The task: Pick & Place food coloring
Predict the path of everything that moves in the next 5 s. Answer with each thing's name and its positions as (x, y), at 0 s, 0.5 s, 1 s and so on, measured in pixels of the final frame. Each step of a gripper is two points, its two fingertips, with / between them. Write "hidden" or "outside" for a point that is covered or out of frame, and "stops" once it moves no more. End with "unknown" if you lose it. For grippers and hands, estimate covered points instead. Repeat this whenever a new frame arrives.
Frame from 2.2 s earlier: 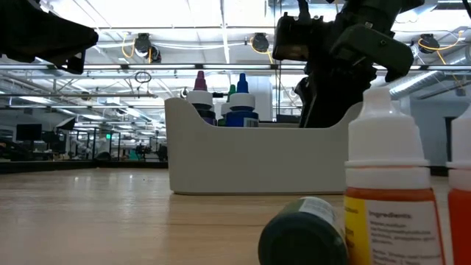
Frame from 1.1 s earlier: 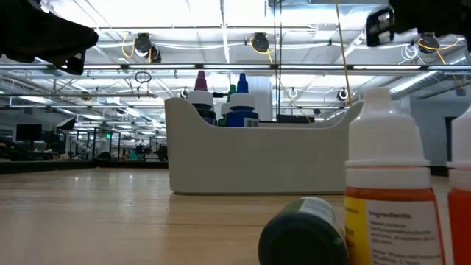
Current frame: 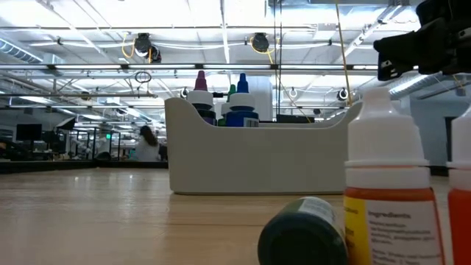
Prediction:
lemon yellow food coloring bottle: (390, 187) (390, 187) (390, 187) (390, 187) (390, 187) (390, 187) (357, 187) (369, 187) stops
purple food coloring bottle with white cap: hidden hidden hidden hidden hidden hidden (405, 185) (425, 185) stops
dark green food coloring bottle with white cap: (305, 235) (305, 235) (305, 235) (305, 235) (305, 235) (305, 235) (281, 231) (288, 232) stops
robot's right gripper: (380, 44)/(380, 44) (376, 59)/(376, 59) (377, 66)/(377, 66) (378, 69)/(378, 69) (378, 70)/(378, 70) (378, 72)/(378, 72) (378, 73)/(378, 73) (378, 73)/(378, 73) (379, 77)/(379, 77) stops

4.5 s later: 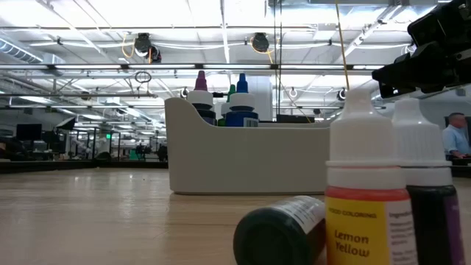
red food coloring bottle: hidden hidden (123, 8) (205, 41) (287, 73) (324, 101) hidden hidden hidden hidden hidden
robot's left gripper: outside outside outside (152, 1)/outside (296, 38)/(298, 34) (325, 110)/(328, 109) (335, 131)/(338, 130) (334, 146)/(337, 145) (332, 161)/(336, 162) (340, 142)/(348, 140) outside

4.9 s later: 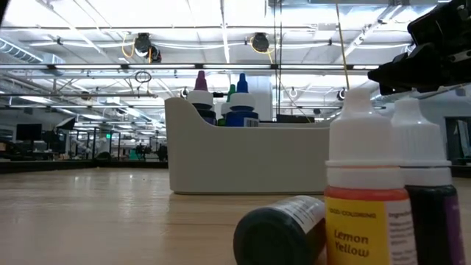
robot's left gripper: outside (140, 2)/outside (98, 13)/(98, 13) outside (87, 13)/(87, 13) (92, 32)/(90, 30) (100, 42)/(98, 41) (102, 30)/(100, 29) stops
robot's right gripper: (375, 77)/(375, 77) (374, 73)/(374, 73) (373, 70)/(373, 70) (373, 58)/(373, 58) (381, 47)/(381, 47) (387, 14)/(387, 14) outside outside/(329, 93) outside/(346, 128) (427, 123)/(344, 129) (438, 156)/(350, 151)

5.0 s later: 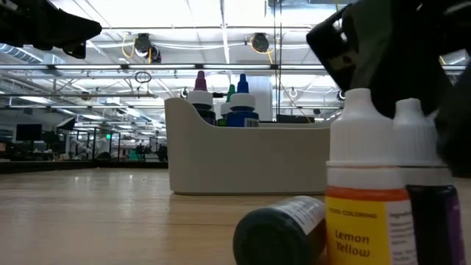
purple food coloring bottle with white cap: (425, 185) (439, 182) (454, 178) (347, 6) (297, 84) (311, 105) hidden hidden hidden hidden hidden
robot's right gripper: (438, 156)/(350, 151) (458, 214)/(373, 194) outside/(409, 189) outside/(326, 0) (282, 81)/(281, 83) (295, 100)/(293, 101) (296, 123)/(295, 123) (298, 132)/(296, 132) (299, 135)/(297, 134) (303, 124)/(300, 124) (310, 129)/(307, 128)

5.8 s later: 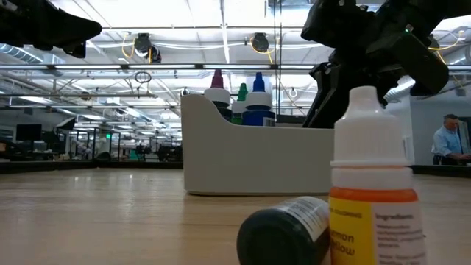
robot's left gripper: (103, 28)/(101, 27) (103, 28)/(101, 27) (103, 28)/(101, 27) (104, 26)/(102, 24) (109, 27)/(108, 26) outside outside (369, 53)/outside (363, 139)/(415, 114) (384, 166)/(465, 162) (390, 162)/(470, 158)
robot's right gripper: (311, 138)/(308, 137) (316, 140)/(310, 137) (315, 60)/(309, 63) (372, 28)/(372, 29) (393, 53)/(393, 53) (389, 62)/(389, 62) stops

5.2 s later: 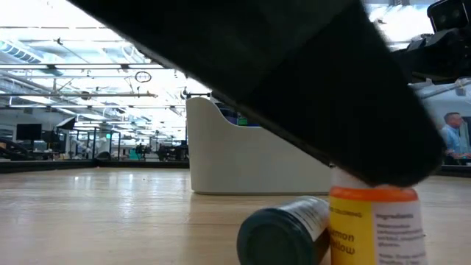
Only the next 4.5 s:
lemon yellow food coloring bottle: (374, 187) (299, 76) hidden hidden hidden (336, 79) hidden hidden hidden hidden
dark green food coloring bottle with white cap: (291, 233) (252, 235) (220, 237) (216, 237) (218, 238) stops
robot's left gripper: (390, 163)/(453, 164) (361, 93)/(362, 86) outside (117, 27)/(113, 21) outside (329, 52)/(332, 46) (343, 111)/(347, 109) (339, 130)/(343, 128) (345, 122)/(356, 118) outside

